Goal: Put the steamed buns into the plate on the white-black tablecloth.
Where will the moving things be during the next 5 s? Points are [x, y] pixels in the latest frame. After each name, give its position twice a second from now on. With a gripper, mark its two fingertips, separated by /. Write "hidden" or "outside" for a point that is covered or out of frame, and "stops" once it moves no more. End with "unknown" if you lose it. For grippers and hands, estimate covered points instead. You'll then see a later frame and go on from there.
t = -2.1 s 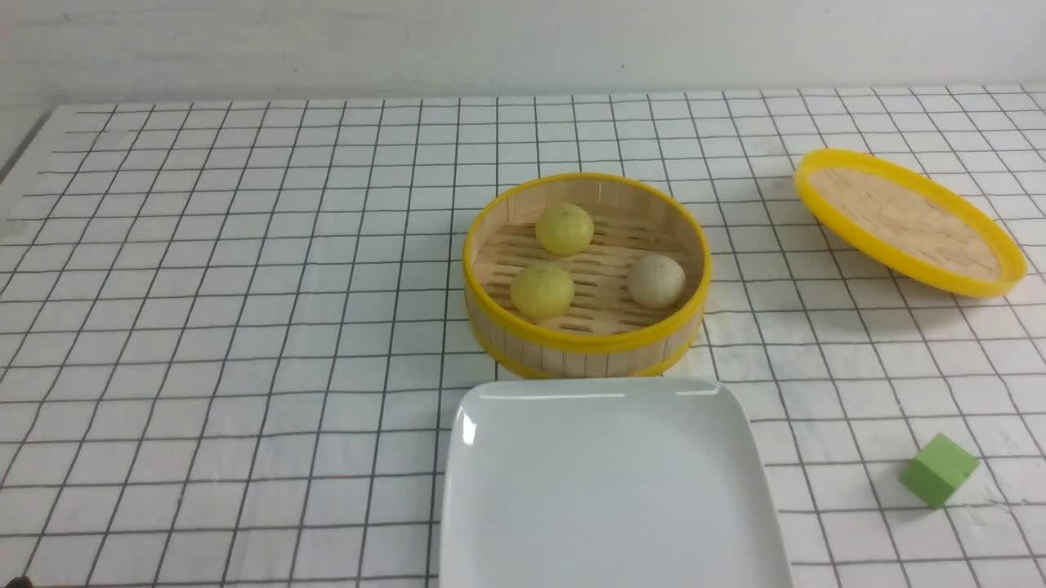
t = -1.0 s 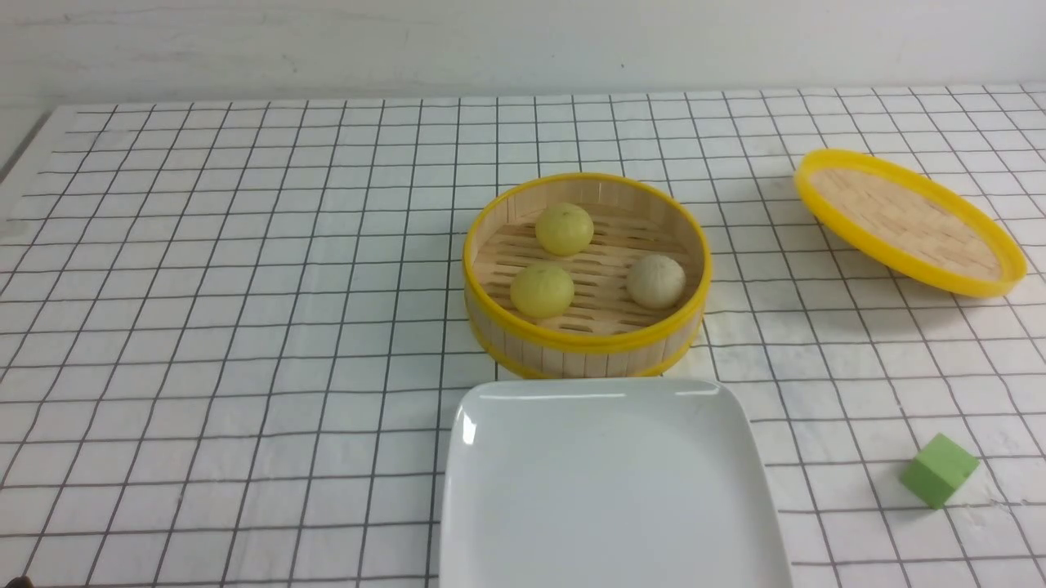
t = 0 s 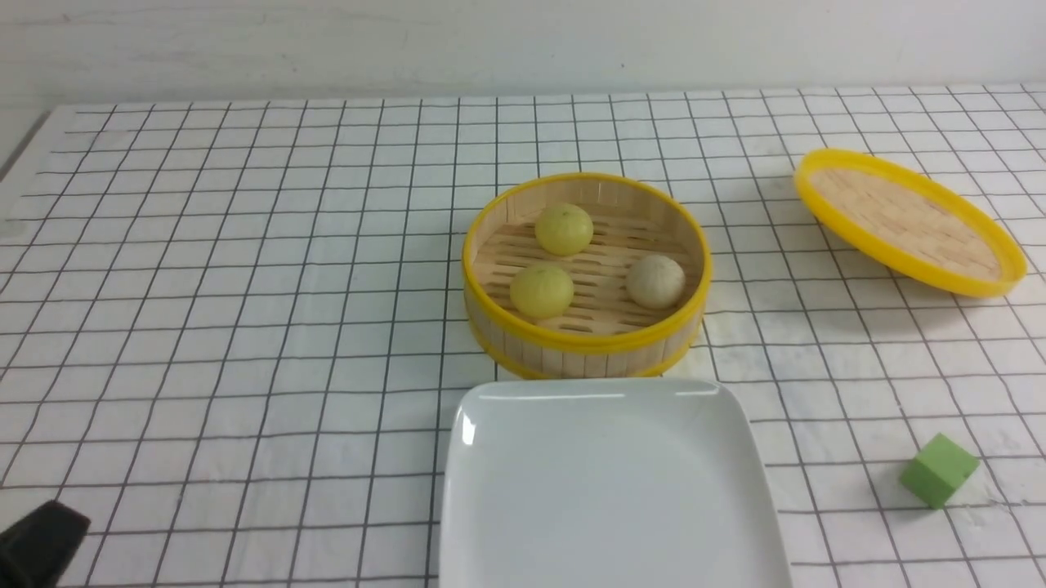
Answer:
white steamed bun: [655, 281] [655, 281] [655, 281] [664, 265] [696, 241] [688, 440] [684, 519] stops
yellow steamed bun: [541, 289] [541, 289] [541, 289] [541, 289] [541, 289] [541, 289] [541, 289] [541, 289] [541, 289] [545, 324] [550, 407]
robot's left gripper: [57, 542]/[66, 526] outside outside/[153, 586] outside/[156, 586] outside/[158, 584] [135, 566]/[168, 551] [179, 426]/[195, 419] [464, 313]/[470, 312] [509, 257]/[554, 261] [526, 263]/[528, 263] [440, 242]/[444, 243]
robot's right gripper: outside [975, 470]/[977, 470] [678, 285]/[710, 276] [658, 274]/[684, 262] [735, 196]/[739, 195] [675, 466]/[711, 453] [941, 413]/[945, 411] outside outside stops

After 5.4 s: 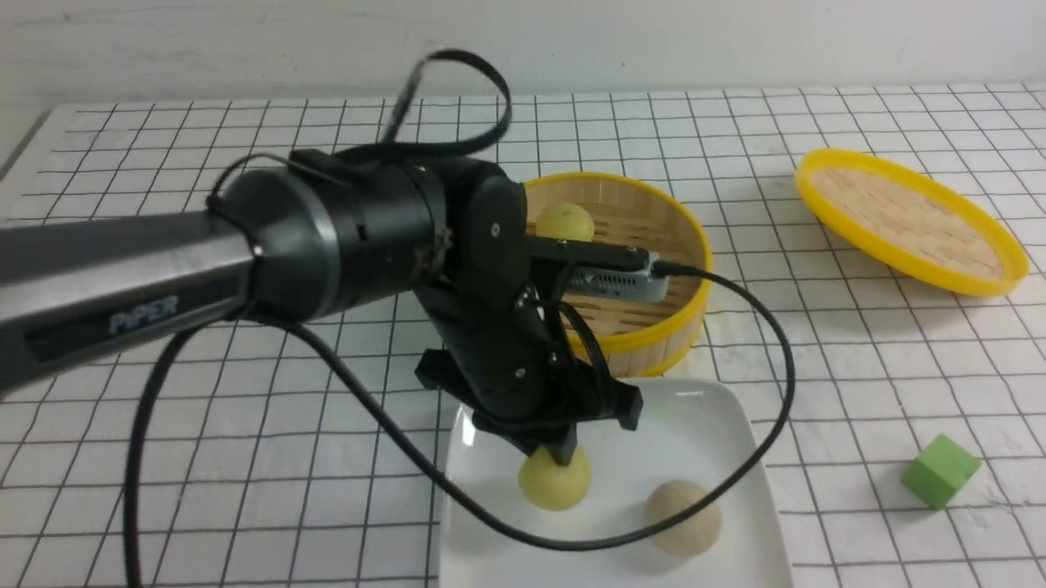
yellow steamed bun: [554, 474] [547, 474] [540, 474] stops
yellow steamed bun: [564, 229] [563, 232] [562, 235] [561, 238] [570, 75] [590, 542] [597, 555] stops
robot's left gripper: [544, 443]/[565, 449] [541, 248]/[585, 247] [548, 200]/[565, 200] [549, 241]/[575, 240] [571, 71]/[574, 70] [587, 511]/[593, 513] [570, 515]/[625, 536] [585, 461]/[647, 484] [586, 466]/[635, 484] [603, 470]/[607, 472] [533, 405]/[534, 405]

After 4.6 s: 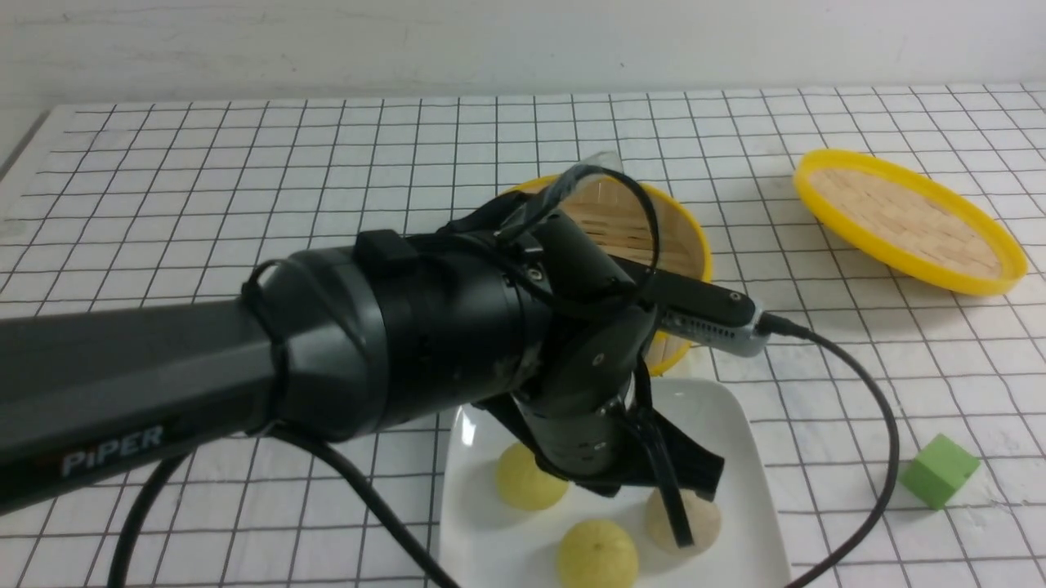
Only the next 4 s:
robot's left gripper: [603, 469]/[603, 470] [498, 385]/[498, 386] [266, 314]/[266, 314] [244, 451]/[246, 451] [241, 467]/[245, 467] [120, 485]/[126, 486] [4, 566]/[14, 564] outside outside

